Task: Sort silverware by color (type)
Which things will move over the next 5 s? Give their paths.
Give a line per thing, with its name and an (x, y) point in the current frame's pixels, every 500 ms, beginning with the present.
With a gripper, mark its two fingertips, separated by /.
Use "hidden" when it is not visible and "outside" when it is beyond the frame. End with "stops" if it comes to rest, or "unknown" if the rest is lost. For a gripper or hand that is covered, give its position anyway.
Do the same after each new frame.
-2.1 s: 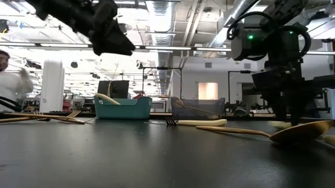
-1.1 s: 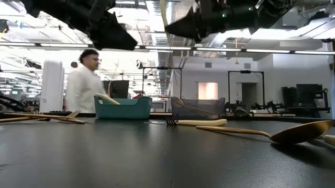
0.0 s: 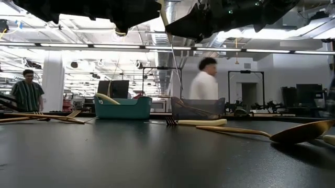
cream-handled knife: (170, 42) (170, 41) (170, 41) (169, 39) (132, 57) (125, 74) (124, 87) (123, 99) (124, 104) stops
left gripper: (159, 16)/(161, 6) (163, 18)/(165, 10) (167, 20)/(169, 14) (166, 22)/(168, 18) (136, 48)/(138, 45) (129, 66)/(131, 63) (119, 72)/(124, 68) (110, 78)/(118, 74) (114, 74)/(121, 68) (129, 64)/(131, 56) (146, 69)/(149, 61)
right gripper: (166, 30)/(165, 27) (166, 29)/(165, 26) (166, 29)/(165, 26) (165, 30)/(165, 27) (169, 37)/(166, 31) (171, 41)/(167, 36) (171, 45)/(167, 39) (171, 48)/(167, 42) (182, 62)/(179, 58) (200, 84)/(198, 81) (242, 97)/(239, 95)

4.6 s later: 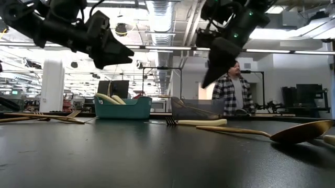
black fork: hidden hidden hidden hidden hidden hidden hidden hidden hidden (268, 110) (183, 61)
left gripper: (132, 62)/(133, 53) (149, 70)/(153, 63) (165, 72)/(169, 66) (174, 56)/(177, 48) (180, 34)/(181, 23) (183, 16)/(181, 5) (184, 19)/(181, 8) (183, 26)/(182, 15) (168, 38)/(169, 33) (121, 34)/(127, 27) (106, 58)/(114, 52)
right gripper: (203, 88)/(202, 85) (252, 99)/(248, 97) (295, 101)/(289, 99) (311, 71)/(307, 68) (321, 53)/(317, 50) outside outside outside outside (277, 118)/(274, 113) (184, 66)/(182, 63)

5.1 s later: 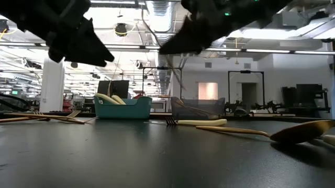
black fork: (161, 49) (156, 45) (151, 42) (141, 30) (71, 18) hidden hidden hidden hidden hidden hidden
left gripper: (105, 65)/(114, 59) (127, 48)/(135, 40) (149, 31)/(157, 21) (143, 33)/(147, 27) (76, 28)/(79, 22) outside outside outside outside outside (64, 41)/(68, 34)
right gripper: (160, 53)/(159, 50) (154, 49)/(153, 45) (148, 44)/(147, 40) (148, 44)/(147, 38) (151, 51)/(148, 44) (153, 56)/(149, 48) (153, 55)/(149, 47) (152, 54)/(148, 47) (130, 64)/(124, 58) (107, 74)/(99, 68) (93, 82)/(85, 77)

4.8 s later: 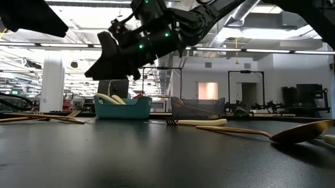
gold fork: (52, 118) (52, 118) (52, 118) (52, 118) (52, 118) (70, 119) (92, 120) (96, 123) stops
left gripper: (64, 36)/(68, 29) (65, 48)/(69, 42) (66, 59)/(70, 55) (68, 61)/(72, 57) (68, 60)/(73, 54) (65, 66)/(70, 61) (64, 70)/(69, 65) (64, 71)/(69, 66) stops
right gripper: (93, 79)/(85, 75) (93, 85)/(85, 81) (92, 90)/(85, 87) (85, 103)/(80, 99) (78, 119)/(75, 114) (98, 122)/(94, 119) (117, 124)/(114, 121) (108, 124)/(102, 120) (112, 125)/(108, 121) (107, 125)/(104, 121) (104, 125)/(101, 121)

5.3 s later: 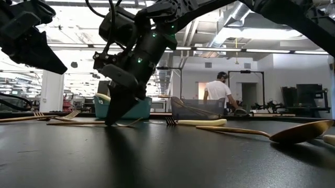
gold fork: (95, 123) (100, 92) (103, 87) (104, 87) (105, 88) (107, 88) (36, 60) hidden hidden hidden hidden
left gripper: (62, 74)/(67, 68) (82, 68)/(86, 64) (92, 72)/(96, 68) (99, 78)/(104, 74) (105, 84)/(110, 81) (106, 93)/(110, 90) (23, 52)/(31, 52) outside outside outside (3, 37)/(5, 33)
right gripper: (108, 126)/(105, 123) (115, 97)/(113, 95) (117, 91)/(115, 88) (119, 90)/(116, 87) (121, 89)/(118, 86) (124, 89)/(121, 87) (155, 51)/(151, 48) (167, 53)/(163, 50) (180, 51)/(176, 49) (194, 45)/(191, 43) (195, 40)/(191, 39)

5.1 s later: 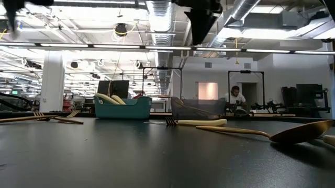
cream-handled knife: (188, 123) (188, 123) (188, 123) (188, 123) (190, 98) (178, 56) (166, 17) (168, 8) (165, 19) (151, 49) (137, 80)
black fork: (172, 121) (172, 121) (172, 121) (172, 121) (178, 121) stops
left gripper: (12, 37)/(16, 36) (74, 49)/(77, 46) (136, 61)/(138, 57) (140, 67)/(142, 63) (140, 67)/(143, 62) (145, 41)/(144, 34) (150, 12)/(145, 5) (152, 0)/(149, 0) (152, 5)/(152, 4) (136, 27)/(139, 27) (120, 49)/(126, 49)
right gripper: (197, 45)/(193, 44) (196, 79)/(190, 77) (194, 112)/(187, 109) (186, 124)/(183, 122) (187, 100)/(184, 97) (172, 54)/(169, 51) (156, 11)/(154, 8) (160, 1)/(158, 0) (168, 9)/(165, 5) (180, 32)/(176, 28) (193, 55)/(187, 51)

